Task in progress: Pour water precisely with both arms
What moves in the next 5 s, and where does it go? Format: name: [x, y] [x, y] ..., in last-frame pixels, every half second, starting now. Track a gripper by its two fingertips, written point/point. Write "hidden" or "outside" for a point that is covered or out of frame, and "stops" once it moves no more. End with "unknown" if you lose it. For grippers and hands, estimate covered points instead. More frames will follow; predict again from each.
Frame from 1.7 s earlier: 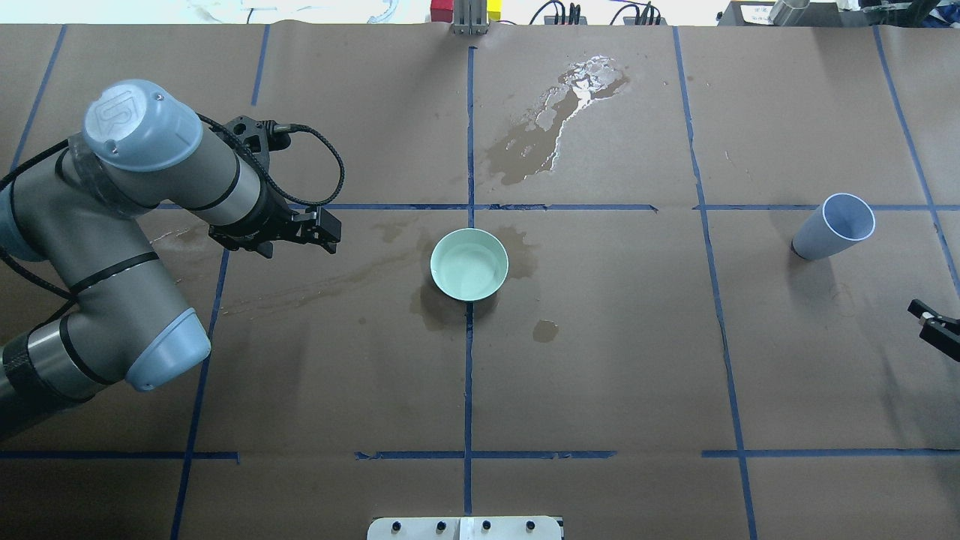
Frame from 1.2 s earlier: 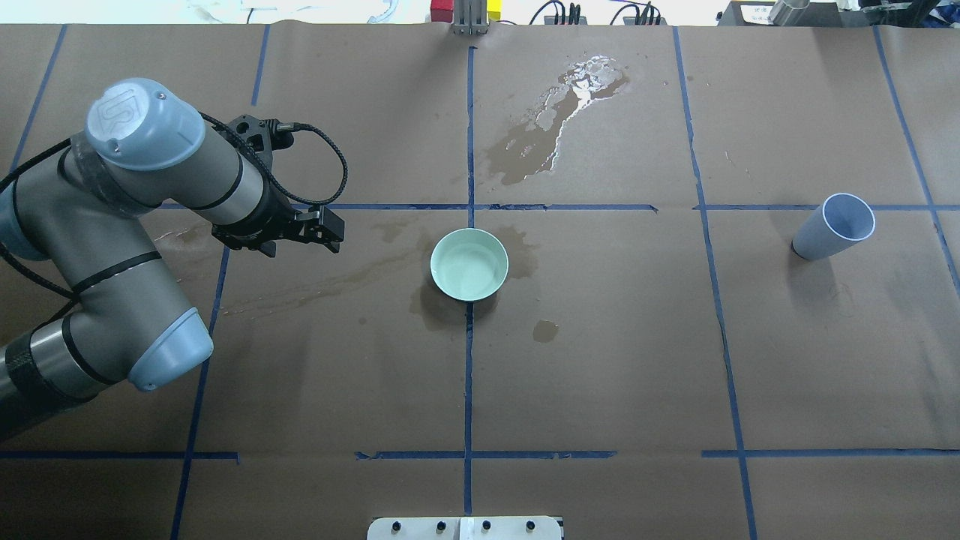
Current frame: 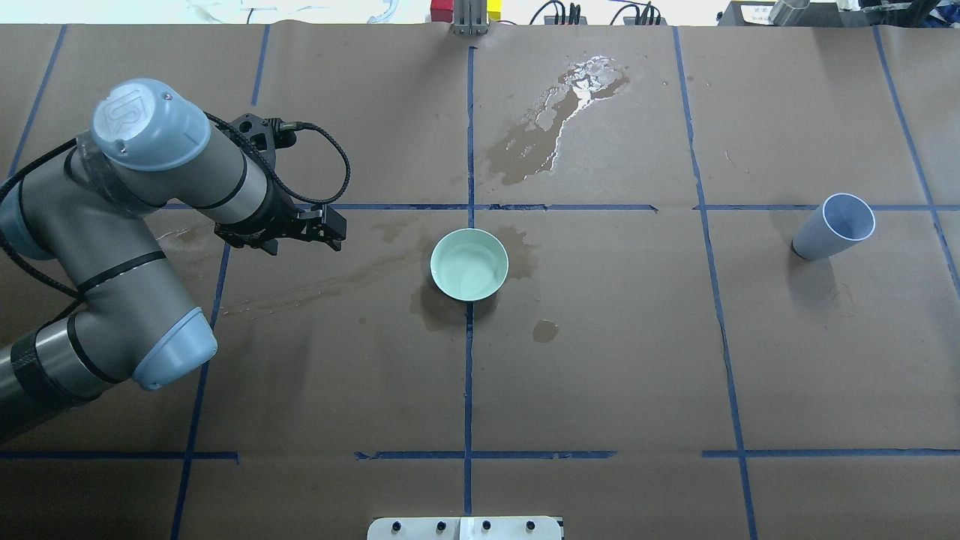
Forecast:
pale green bowl: [470, 264] [470, 264] [470, 264] [470, 264] [470, 264] [470, 264] [471, 268] [472, 266] [357, 239] [238, 211] [144, 198]
robot's left gripper: [279, 248]/[336, 244] [284, 247]/[341, 243] [310, 253]/[368, 245] [376, 269]/[430, 254] [410, 279]/[461, 261] [416, 290]/[461, 275] [436, 285]/[444, 283] [437, 276]/[439, 275] [387, 244]/[389, 244] [257, 204]/[259, 203] [84, 207]/[86, 207]

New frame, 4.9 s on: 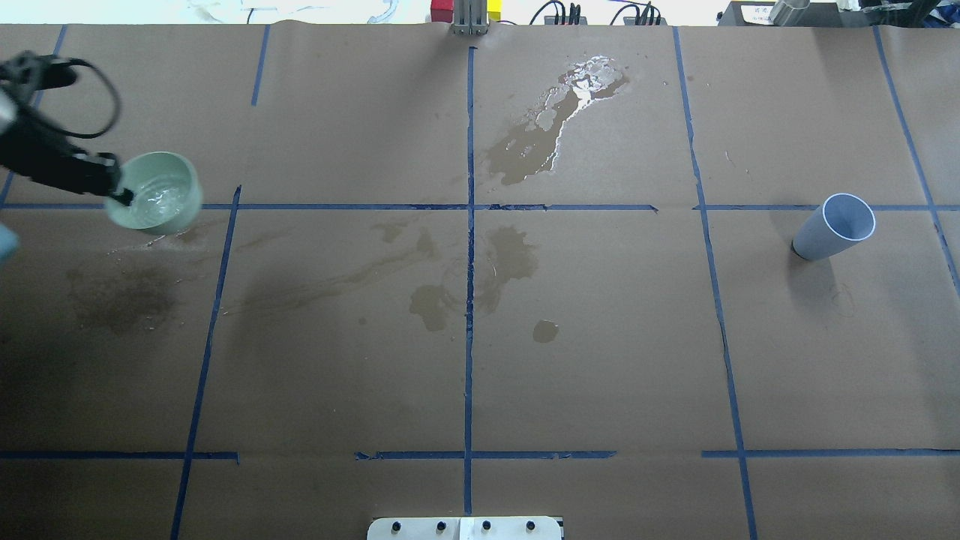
pale green bowl: [154, 192] [119, 211] [84, 229] [67, 247] [87, 262] [95, 267] stops
robot's left gripper: [134, 201]/[136, 201] [26, 231]/[28, 231] [24, 238]/[25, 238] [43, 252]/[44, 252] [64, 266]/[66, 266] [62, 269]/[78, 269] [36, 254]/[79, 252] outside/[26, 226] outside outside outside

